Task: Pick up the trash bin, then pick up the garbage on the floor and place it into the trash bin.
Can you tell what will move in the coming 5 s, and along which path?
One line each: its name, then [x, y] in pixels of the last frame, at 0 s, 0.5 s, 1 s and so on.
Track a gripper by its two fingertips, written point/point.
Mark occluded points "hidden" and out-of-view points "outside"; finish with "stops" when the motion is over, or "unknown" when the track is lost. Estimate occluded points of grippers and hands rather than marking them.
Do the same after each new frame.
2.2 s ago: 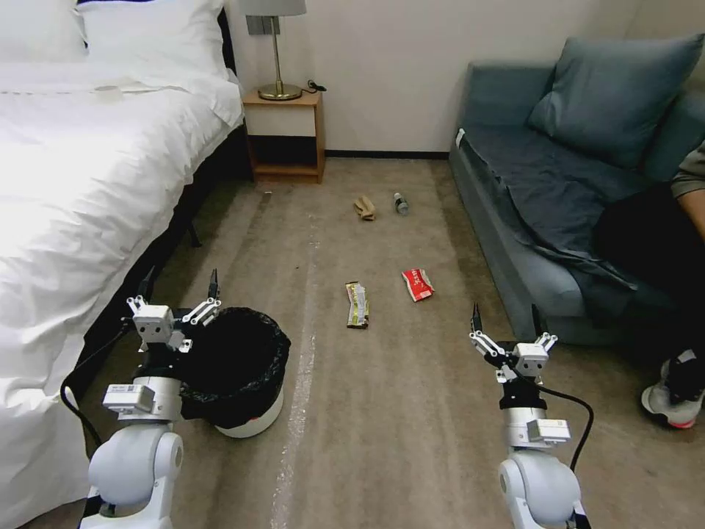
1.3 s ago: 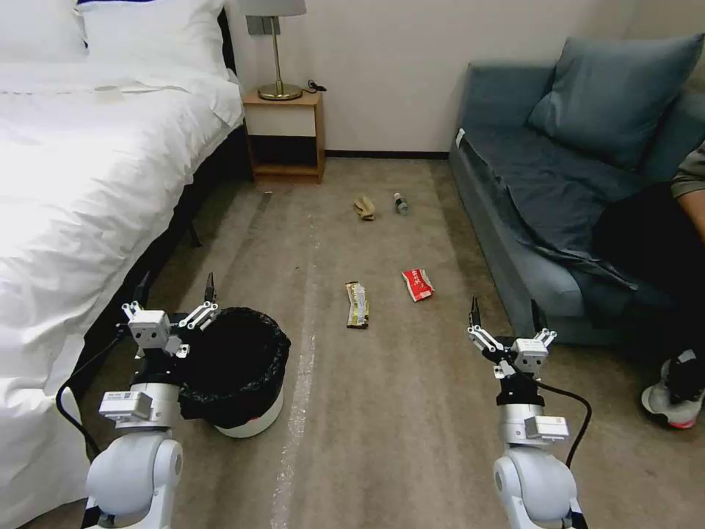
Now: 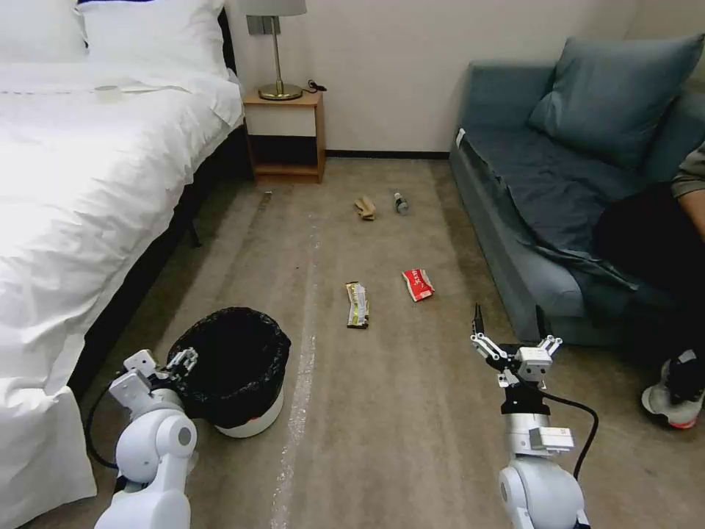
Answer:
trash bin with black liner: [229, 371] [229, 371] [231, 371] [230, 364] [222, 343] [217, 323] stops
red snack wrapper: [418, 284] [418, 285] [420, 285] [419, 285] [418, 284] [418, 285] [418, 285] [418, 286] [419, 291] [420, 300] [423, 312]
yellow snack wrapper: [357, 305] [357, 305] [359, 305] [358, 305] [357, 305] [357, 306] [357, 306] [357, 307] [356, 312] [356, 323] [357, 337]
plastic bottle with green label: [400, 203] [400, 203] [402, 204] [401, 203] [400, 203] [400, 203] [400, 204] [401, 205] [401, 207] [401, 212] [403, 219]
robot's left gripper: [148, 376]/[190, 348] [167, 383]/[198, 358] [182, 376]/[193, 368] [186, 375]/[187, 373] [157, 346]/[160, 345] [146, 328]/[149, 327] stops

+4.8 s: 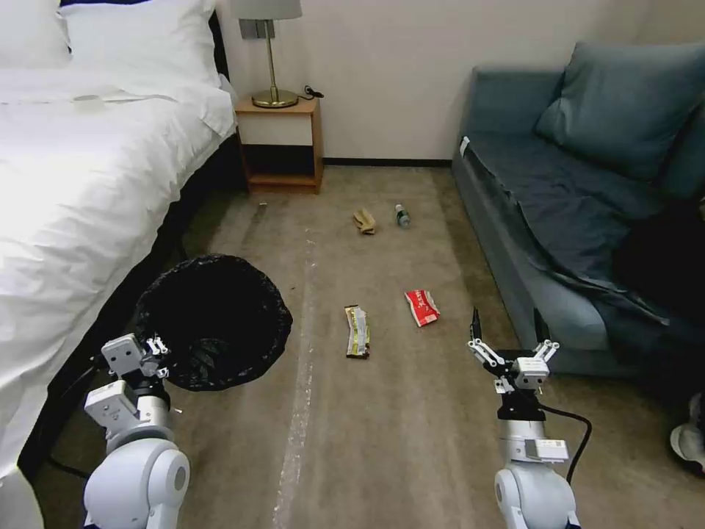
trash bin with black liner: [214, 323] [216, 323] [217, 324] [219, 323] [219, 324] [216, 330] [232, 338] stops
red snack wrapper: [422, 308] [425, 320] [427, 333] [433, 348] [436, 364] [439, 378] stops
yellow snack wrapper: [357, 332] [358, 346] [358, 361] [360, 379] [361, 397] [361, 414] stops
plastic bottle with green label: [402, 216] [404, 223] [404, 229] [409, 237] [412, 245] [412, 251] stops
robot's left gripper: [146, 329]/[149, 327] [149, 329]/[152, 328] [150, 329]/[153, 328] [151, 328]/[154, 327] [153, 330]/[155, 329] [149, 335]/[152, 334] [170, 341]/[173, 340] [167, 345]/[170, 344] stops
robot's right gripper: [535, 311]/[476, 311] [532, 313]/[474, 313] [531, 314]/[474, 313] [531, 314]/[474, 314] [526, 317]/[469, 317] [519, 320]/[465, 320] [504, 328]/[458, 329] [472, 357]/[436, 357] [461, 369]/[428, 372] [461, 367]/[436, 369] [454, 373]/[447, 374]

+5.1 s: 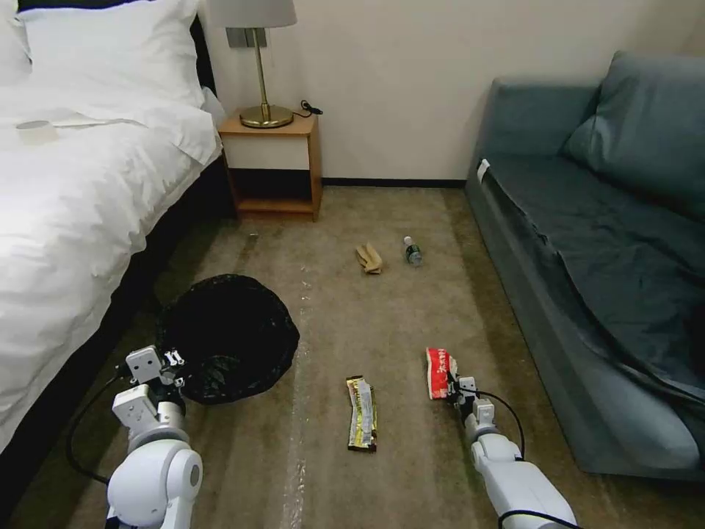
trash bin with black liner: [228, 339] [234, 344] [239, 349] [253, 349] [264, 347] [263, 346] [252, 347] stops
red snack wrapper: [443, 374] [405, 327] [368, 280] [309, 288] [273, 322] [265, 361] [242, 375] stops
robot's left gripper: [164, 343]/[167, 342] [167, 345]/[170, 344] [177, 351]/[180, 350] [197, 345]/[200, 345] [210, 345]/[213, 344] [209, 344]/[211, 344] [191, 344]/[193, 343] stops
robot's right gripper: [453, 373]/[450, 373] [450, 360]/[450, 360] [394, 277]/[394, 277] [291, 292]/[291, 292] [282, 307]/[282, 307] [299, 297]/[273, 311] [382, 288]/[343, 292] [370, 366]/[335, 373] [373, 387]/[339, 396] [377, 392]/[343, 402] [382, 396]/[349, 406]

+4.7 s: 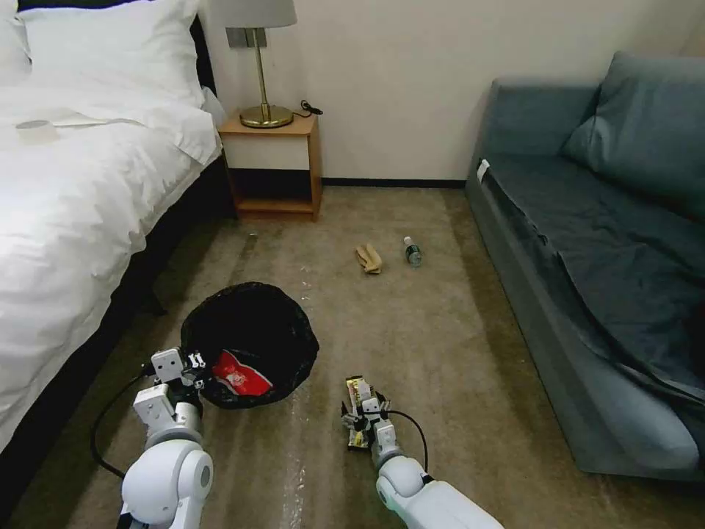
yellow snack wrapper: [361, 414] [361, 413] [361, 413] [360, 411] [361, 392] [354, 323] [301, 301] [278, 331] [278, 356] stops
robot's left gripper: [189, 345]/[192, 344] [189, 345]/[191, 344] [188, 343]/[191, 342] [190, 342]/[193, 341] [192, 344]/[195, 343] [195, 340]/[198, 339] [198, 346]/[200, 345] [202, 336]/[204, 335] stops
robot's right gripper: [377, 394]/[343, 404] [381, 398]/[350, 409] [373, 397]/[359, 402] [369, 399]/[368, 399] [367, 386]/[366, 386] [373, 300]/[373, 300] [314, 266]/[314, 266] [271, 302]/[270, 303] [286, 302]/[260, 312] [401, 282]/[357, 285] [493, 307]/[446, 305]

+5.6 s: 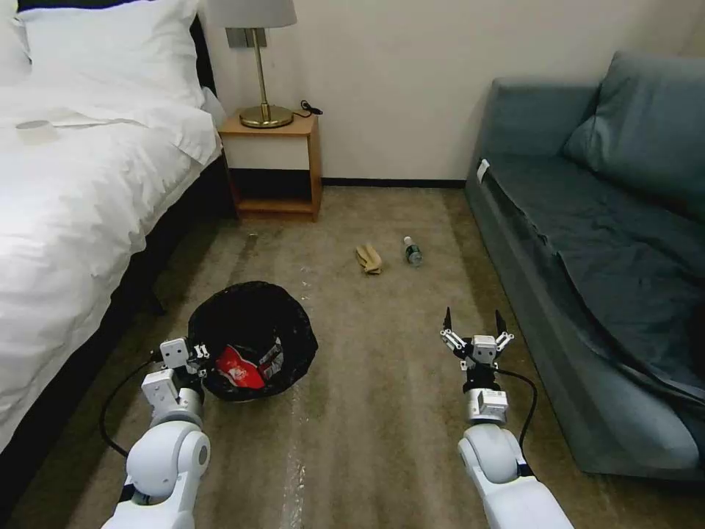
plastic bottle with green label: [412, 251] [414, 255] [416, 261] [419, 273] [423, 287] [426, 303] [430, 321] [437, 349] [443, 373] [446, 379] [446, 379]
robot's left gripper: [195, 337]/[198, 336] [196, 336]/[198, 336] [197, 335]/[200, 335] [197, 337]/[199, 336] [196, 339]/[198, 338] [196, 339]/[199, 338] [195, 341]/[197, 340] [195, 341]/[197, 341] [195, 341]/[197, 340] [191, 344]/[193, 344] [196, 352]/[198, 352]
robot's right gripper: [496, 312]/[448, 311] [493, 312]/[446, 311] [493, 313]/[446, 312] [490, 316]/[443, 315] [487, 313]/[441, 313] [487, 308]/[440, 308] [483, 310]/[437, 310] [479, 310]/[434, 311] [476, 308]/[430, 311] [437, 308]/[397, 315] [420, 343]/[385, 349]

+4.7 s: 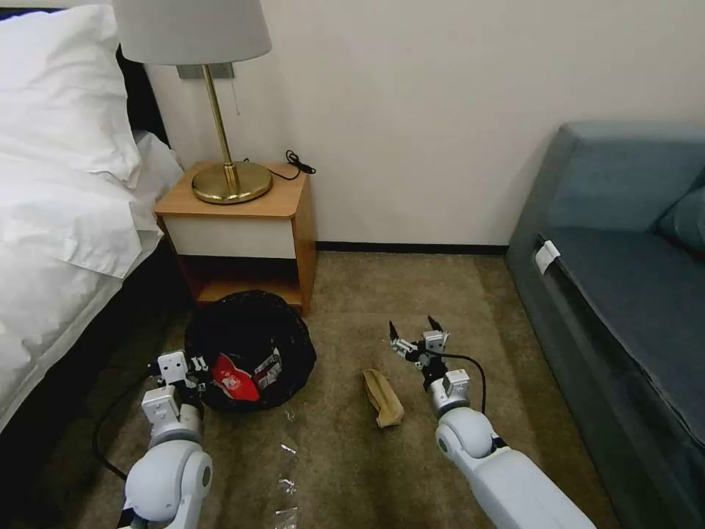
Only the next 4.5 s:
trash bin with black liner: [250, 352] [253, 356] [253, 358] [256, 359] [257, 358] [253, 356] [254, 354] [259, 356] [266, 354] [266, 352]
red snack wrapper: [235, 379] [238, 382] [237, 385] [239, 386] [239, 385] [237, 382] [239, 381] [244, 382] [250, 380] [250, 378]
yellow snack wrapper: [268, 369] [270, 374] [270, 375] [272, 377] [272, 375] [270, 373] [271, 372] [275, 373] [282, 371] [282, 369]
plastic bottle with green label: [446, 379] [446, 379] [446, 379] [436, 377] [427, 376] [430, 371] [430, 360] [410, 315] [339, 274] [302, 293]
robot's left gripper: [192, 348]/[195, 348] [195, 353]/[198, 352] [195, 354]/[197, 353] [198, 356]/[200, 356] [198, 355]/[201, 354] [195, 353]/[197, 352] [195, 351]/[198, 350] [202, 353]/[204, 352] [209, 351]/[211, 350] [209, 348]/[211, 348]
robot's right gripper: [426, 324]/[388, 329] [436, 350]/[401, 357] [454, 368]/[420, 376] [449, 373]/[417, 379] [450, 371]/[419, 377] [439, 373]/[424, 376] [438, 369]/[430, 371] [418, 312]/[409, 313] [348, 280]/[337, 283] [305, 299]/[294, 304]

